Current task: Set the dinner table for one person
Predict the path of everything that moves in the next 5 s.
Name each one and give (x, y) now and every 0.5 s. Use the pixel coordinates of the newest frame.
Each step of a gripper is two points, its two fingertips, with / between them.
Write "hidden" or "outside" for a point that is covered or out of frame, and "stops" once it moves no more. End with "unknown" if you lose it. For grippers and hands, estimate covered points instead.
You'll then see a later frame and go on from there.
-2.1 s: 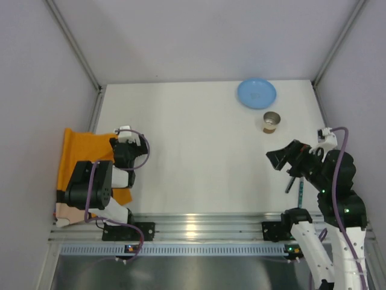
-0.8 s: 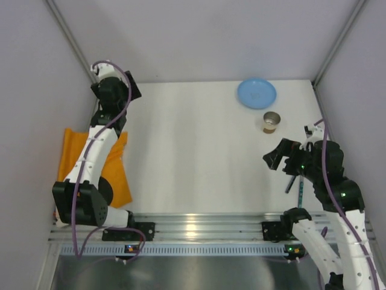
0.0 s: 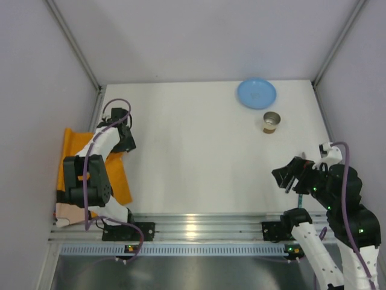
orange Mickey Mouse placemat: (93, 175) (93, 175) (94, 175) (103, 172) (132, 164) (164, 156) (164, 156) (164, 156) (163, 157) (163, 157) (182, 159)
robot's left gripper: (107, 157)/(126, 152) (110, 157)/(126, 153) (120, 151)/(120, 151) (139, 148)/(139, 148) (196, 140)/(196, 140) (230, 135)/(230, 135) (152, 115)/(171, 107) (106, 167)/(122, 152) (110, 173)/(126, 158) (116, 179)/(131, 163) (129, 185)/(143, 170)
robot's right gripper: (274, 170)/(295, 173) (270, 169)/(291, 174) (267, 165)/(288, 170) (269, 168)/(291, 173) (275, 174)/(298, 177) (277, 176)/(300, 180) (251, 160)/(270, 163) (224, 164)/(235, 167) (214, 163)/(222, 164) (216, 169)/(216, 169) (249, 162)/(249, 162)

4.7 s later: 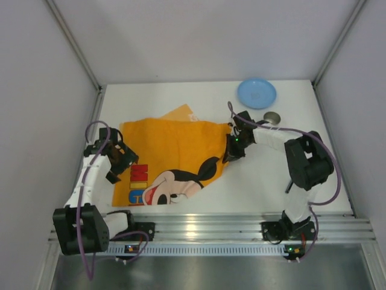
orange Mickey Mouse placemat: (171, 158) (192, 160) (205, 162) (208, 162) (210, 161) (206, 129) (194, 92) (193, 102) (195, 95) (194, 93) (198, 128)
robot's left gripper: (120, 179)/(135, 164) (141, 194)/(156, 181) (142, 198)/(159, 187) (147, 205)/(163, 196) (166, 199)/(166, 199) (162, 120)/(162, 120) (110, 67)/(110, 67) (106, 73)/(106, 73) (121, 68)/(121, 68) (121, 86)/(121, 86) (144, 184)/(144, 184)
robot's right gripper: (224, 162)/(224, 162) (255, 167)/(256, 167) (260, 168)/(260, 168) (263, 172)/(264, 172) (264, 172)/(264, 172) (257, 127)/(257, 127) (260, 69)/(260, 69) (267, 76)/(267, 76) (257, 73)/(257, 73) (258, 78)/(258, 78) (251, 188)/(251, 188)

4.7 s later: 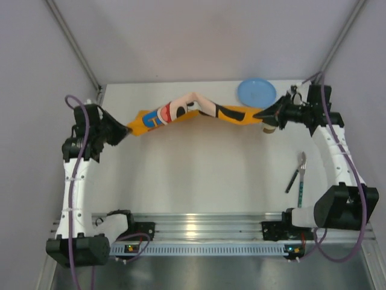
orange Mickey Mouse placemat: (194, 110) (200, 139) (205, 166) (205, 166) (205, 166) (203, 159) stops
metal cup: (271, 122) (271, 122) (271, 122) (271, 122) (271, 122) (271, 122) (271, 122) (265, 117) (256, 115) (243, 126) (242, 127)
robot's left gripper: (131, 130)/(131, 130) (142, 186)/(142, 186) (128, 192)/(145, 176) (136, 172)/(151, 157) (170, 158)/(187, 149) (172, 146)/(188, 137) (170, 138)/(186, 128) (163, 139)/(179, 128) (159, 141)/(176, 131) (156, 140)/(172, 130) (155, 141)/(171, 130)
robot's right gripper: (253, 117)/(253, 117) (256, 193)/(256, 193) (262, 186)/(269, 197) (259, 175)/(265, 186) (280, 124)/(292, 134) (280, 107)/(292, 116) (277, 119)/(287, 126) (272, 122)/(272, 122) (258, 117)/(258, 117) (244, 128)/(252, 131) (244, 111)/(256, 115)

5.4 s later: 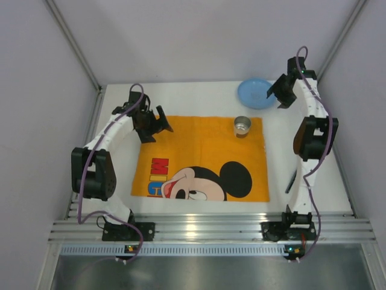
blue plate: (256, 94) (256, 94) (246, 89) (270, 48) (197, 130) (194, 152) (195, 156) (195, 156) (195, 156) (192, 156) (191, 155)
robot's left gripper: (156, 141)/(172, 131) (154, 143)/(169, 133) (148, 145)/(163, 134) (147, 146)/(161, 135) (133, 143)/(149, 131) (129, 159)/(147, 146) (132, 158)/(149, 145) (169, 147)/(187, 140) (177, 154)/(194, 149) (172, 152)/(189, 147) (171, 152)/(187, 147)
robot's right gripper: (267, 98)/(277, 107) (261, 103)/(267, 111) (258, 102)/(259, 102) (281, 71)/(281, 72) (217, 127)/(217, 127) (215, 149)/(216, 149) (212, 136)/(232, 137) (290, 131)/(310, 144) (289, 161)/(302, 173) (293, 170)/(301, 176) (296, 173)/(297, 174)

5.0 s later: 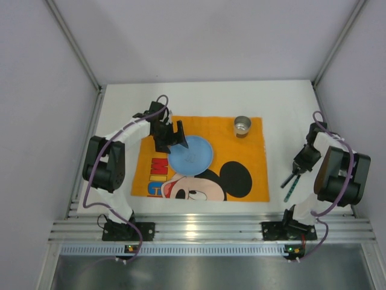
spoon with green handle: (296, 171) (299, 151) (279, 127) (250, 116) (249, 119) (249, 122) (234, 131) (230, 146) (229, 154) (231, 158) (231, 159)
robot's left gripper: (171, 152)/(187, 147) (172, 152)/(189, 146) (188, 145)/(203, 140) (230, 132)/(238, 130) (243, 140)/(250, 141) (245, 141)/(246, 141) (234, 146)/(236, 146) (227, 161)/(229, 161) (225, 171)/(227, 171) (230, 163)/(242, 162) (212, 140)/(230, 137)
robot's right gripper: (296, 173)/(297, 173) (300, 152)/(302, 153) (280, 129)/(281, 130) (247, 117)/(247, 118) (245, 120)/(245, 121) (245, 124)/(245, 125) (247, 114)/(253, 123) (262, 134)/(273, 142) (265, 144)/(277, 152) (265, 145)/(277, 154) (279, 144)/(293, 155)

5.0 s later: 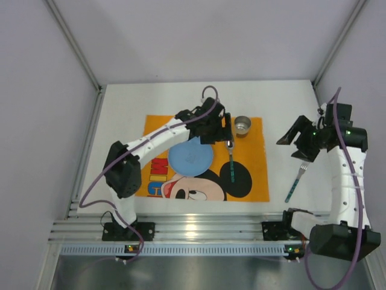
fork with green handle: (297, 181) (297, 181) (297, 181) (295, 162) (292, 129) (284, 130) (276, 131) (277, 134) (275, 140) hidden (145, 124)
robot's left gripper: (215, 143)/(232, 140) (182, 137)/(198, 132) (164, 131)/(178, 124) (163, 133)/(177, 126) (177, 129)/(192, 125) (238, 134)/(258, 148) (250, 155)/(266, 173) (255, 155)/(257, 156) (257, 155)/(259, 158) (223, 151)/(226, 153) (150, 142)/(153, 141)
robot's right gripper: (279, 143)/(292, 154) (291, 160)/(302, 172) (294, 177)/(304, 185) (297, 182)/(297, 183) (295, 130)/(296, 130) (279, 129)/(280, 129) (272, 135)/(272, 136) (270, 141)/(271, 141) (265, 131)/(277, 145) (281, 101)/(295, 119) (276, 115)/(289, 133)

